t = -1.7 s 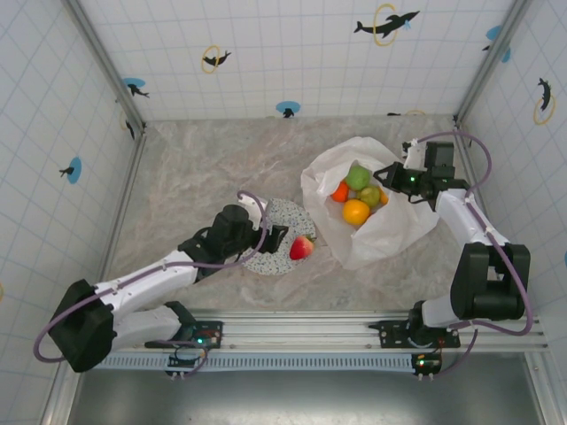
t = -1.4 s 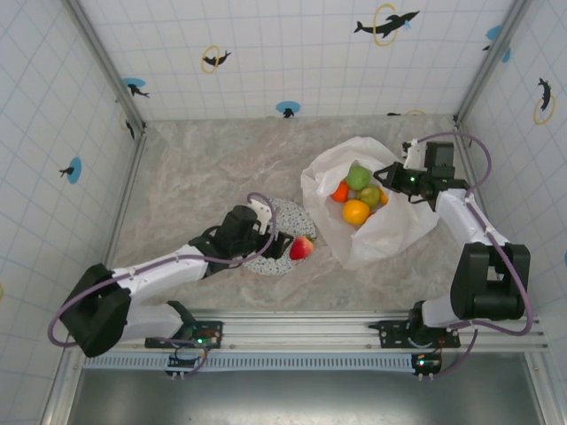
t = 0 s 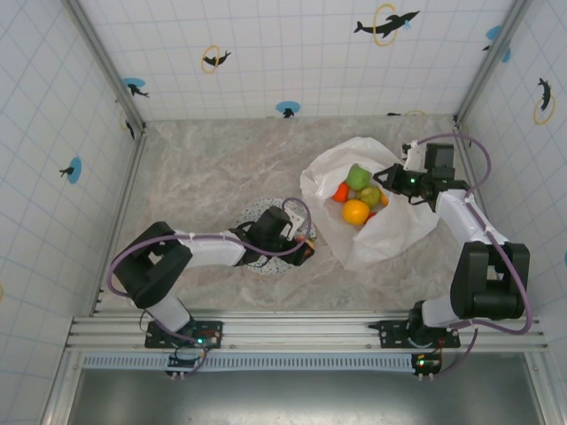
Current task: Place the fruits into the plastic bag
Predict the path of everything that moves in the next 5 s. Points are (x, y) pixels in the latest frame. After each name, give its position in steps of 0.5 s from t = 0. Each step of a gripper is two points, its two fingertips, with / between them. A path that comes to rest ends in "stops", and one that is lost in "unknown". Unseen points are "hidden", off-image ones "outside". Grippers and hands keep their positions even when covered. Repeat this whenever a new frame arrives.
red strawberry: (304, 245) (320, 235) (336, 226) (350, 214) (361, 194) (373, 184) (376, 179) stops
robot's left gripper: (296, 243)/(313, 253) (299, 242)/(312, 249) (330, 232)/(342, 245) (347, 208)/(360, 220) (357, 184)/(372, 195) (366, 174)/(383, 186) (366, 172)/(387, 186) (355, 184)/(375, 200) (349, 215)/(362, 232) (331, 212)/(343, 234) (305, 193)/(327, 213)
robot's right gripper: (374, 176)/(374, 176) (374, 176)/(374, 176) (375, 176)/(375, 176) (374, 176)/(374, 176) (372, 171)/(372, 171) (374, 164)/(374, 164) (375, 167)/(375, 167) (377, 171)/(377, 171) stops

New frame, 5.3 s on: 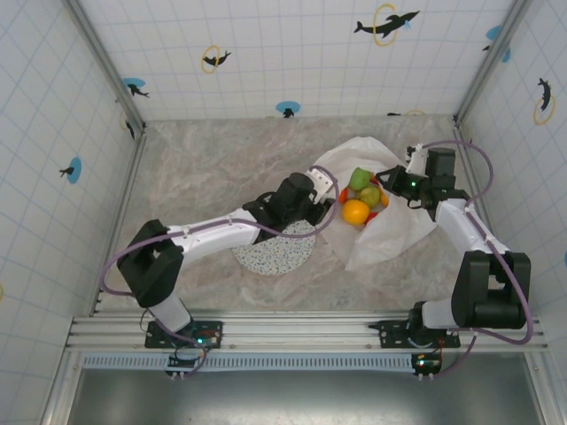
red strawberry: (373, 179) hidden hidden hidden hidden hidden hidden hidden (357, 174) (343, 174) hidden
white plastic bag: (369, 204) (369, 203) (369, 203) (368, 203) (373, 203) (373, 203) (372, 203) (363, 192) (351, 174) (345, 157) (343, 149)
bright green fruit: (359, 179) (356, 181) (353, 182) (351, 182) (351, 182) (351, 182) (351, 182) (351, 179) (346, 174) (330, 172) hidden
olive green fruit: (369, 196) (365, 196) (365, 196) (366, 197) (366, 197) (366, 197) (366, 197) (361, 193) (356, 189) hidden hidden
robot's left gripper: (318, 190)/(333, 202) (329, 202)/(329, 202) (326, 197)/(326, 197) (319, 200)/(319, 200) (319, 198)/(319, 198) (319, 198)/(319, 198) (318, 200)/(318, 200) (312, 194)/(312, 194) (309, 146)/(309, 146) (296, 122)/(296, 122) (286, 100)/(286, 100)
robot's right gripper: (376, 175)/(376, 175) (369, 176)/(369, 176) (355, 172)/(368, 173) (362, 180)/(391, 179) (358, 225)/(385, 221) (363, 249)/(389, 245) (373, 246)/(379, 245) (371, 219)/(371, 219) (375, 158)/(375, 158) (382, 122)/(382, 122) (395, 107)/(395, 107)

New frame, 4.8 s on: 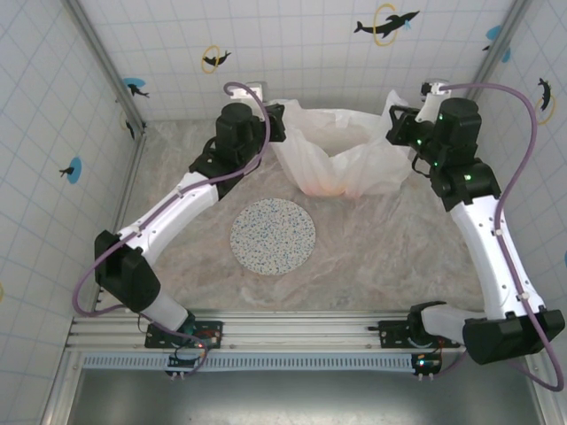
robot's left gripper: (284, 107)/(284, 107) (293, 97)/(293, 97) (290, 82)/(290, 82) (297, 88)/(297, 88) (294, 83)/(294, 83) (296, 76)/(296, 76) (290, 109)/(301, 108) (267, 116)/(293, 116) (232, 166)/(262, 166) (186, 203)/(217, 194) (158, 222)/(188, 210)
robot's right gripper: (392, 109)/(392, 109) (409, 105)/(409, 105) (426, 97)/(426, 97) (412, 111)/(412, 111) (413, 107)/(413, 107) (413, 105)/(413, 105) (403, 119)/(412, 122) (399, 113)/(423, 119) (403, 145)/(434, 152) (409, 198)/(439, 210) (405, 215)/(436, 225)

